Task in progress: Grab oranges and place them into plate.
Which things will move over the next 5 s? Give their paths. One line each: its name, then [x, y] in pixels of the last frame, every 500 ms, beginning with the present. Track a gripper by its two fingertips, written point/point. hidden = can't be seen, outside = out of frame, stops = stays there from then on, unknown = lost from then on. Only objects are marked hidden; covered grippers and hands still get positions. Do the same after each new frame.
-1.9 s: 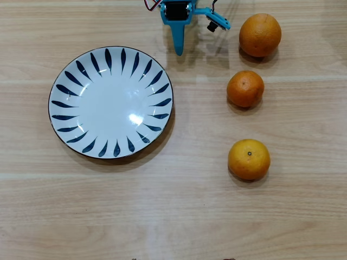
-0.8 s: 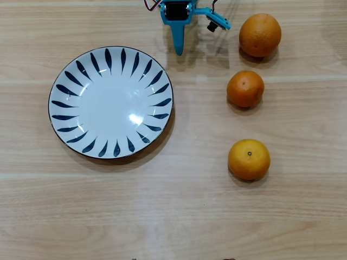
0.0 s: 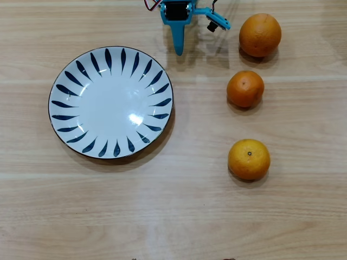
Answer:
large orange: [260, 35] [260, 35] [260, 35] [260, 35] [260, 35] [260, 35] [260, 35] [261, 36] [263, 37] [261, 33] [250, 38]
gripper: [179, 55]/[179, 55] [181, 37]/[181, 37] outside outside outside outside/[247, 10] [294, 18]/[249, 21] [286, 40]/[246, 40] [284, 41]/[248, 41] [280, 40]/[251, 38] [265, 34]/[235, 36]

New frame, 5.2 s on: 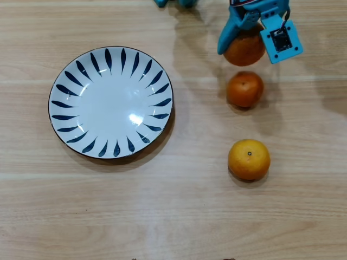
large orange: [243, 44] [179, 57] [115, 69] [121, 70] [100, 72] stops
gripper: [260, 44]/[229, 52] [180, 54]/[150, 64] [135, 74]/[105, 80] [142, 74]/[107, 78] [158, 53]/[134, 57] [235, 20]/[233, 21] [264, 43]/[262, 43] [249, 60]/[240, 61] [267, 76]/[234, 78] [262, 82]/[231, 83] [262, 91]/[237, 91]

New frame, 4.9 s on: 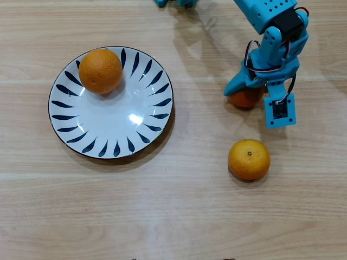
small dark orange: [246, 89] [239, 91] [203, 93] [163, 85] [146, 84] [144, 86] stops
gripper: [263, 90]/[236, 91] [262, 91]/[240, 93] [197, 92]/[173, 101] [162, 85]/[140, 88] [166, 86]/[131, 90] [201, 66]/[188, 68] [262, 82]/[262, 82] [274, 138]/[269, 140] [273, 136]/[238, 142] [278, 146]/[239, 151] [273, 156]/[235, 162]

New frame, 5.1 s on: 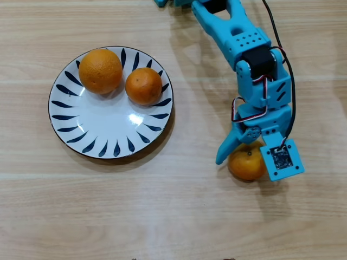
yellowish orange: [249, 159] [251, 153] [253, 147] [209, 121] [135, 109] [116, 110] [111, 114] stops
gripper: [269, 157]/[232, 163] [262, 153]/[237, 156] [269, 145]/[244, 157] [220, 106]/[195, 118] [145, 102]/[119, 109] [122, 102]/[93, 109] [128, 101]/[105, 106] [168, 51]/[168, 51] [176, 44]/[176, 44] [184, 51]/[184, 51] [184, 51]/[184, 51]

